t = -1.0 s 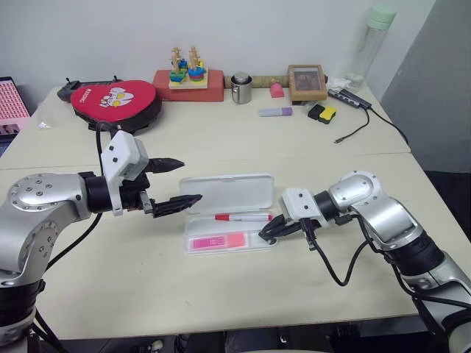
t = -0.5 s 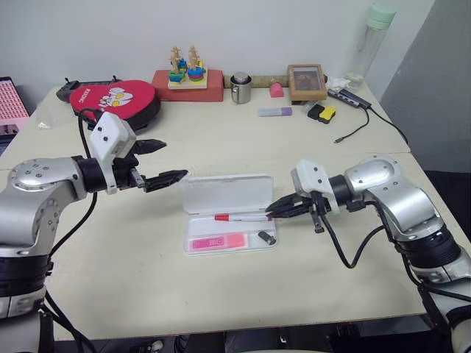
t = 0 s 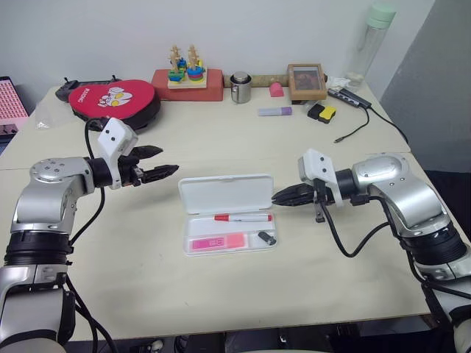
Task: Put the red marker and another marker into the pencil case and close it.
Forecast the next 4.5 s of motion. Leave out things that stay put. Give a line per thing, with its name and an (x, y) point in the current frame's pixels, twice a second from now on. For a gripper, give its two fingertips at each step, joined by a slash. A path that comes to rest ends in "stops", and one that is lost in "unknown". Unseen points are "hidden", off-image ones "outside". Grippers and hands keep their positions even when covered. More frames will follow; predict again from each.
white plastic pencil case: (228, 213) (228, 213) (228, 213) (229, 223) (228, 232) (228, 232) (228, 232) (229, 231) (231, 231) (233, 230)
left gripper: (163, 150)/(179, 167) (158, 149)/(170, 165) (160, 188)/(166, 209) (161, 185)/(166, 209) (162, 183)/(168, 206) (164, 184)/(171, 205) (164, 185)/(173, 204) (151, 183)/(164, 198) (109, 196)/(131, 198) (94, 204)/(119, 201)
right gripper: (272, 198)/(272, 202) (300, 173)/(300, 176) (267, 172)/(269, 176) (256, 185)/(257, 188) (248, 211)/(249, 215) (235, 221)/(237, 226) (239, 212)/(240, 216) (252, 187)/(253, 191) (284, 181)/(286, 181) (299, 182)/(302, 181)

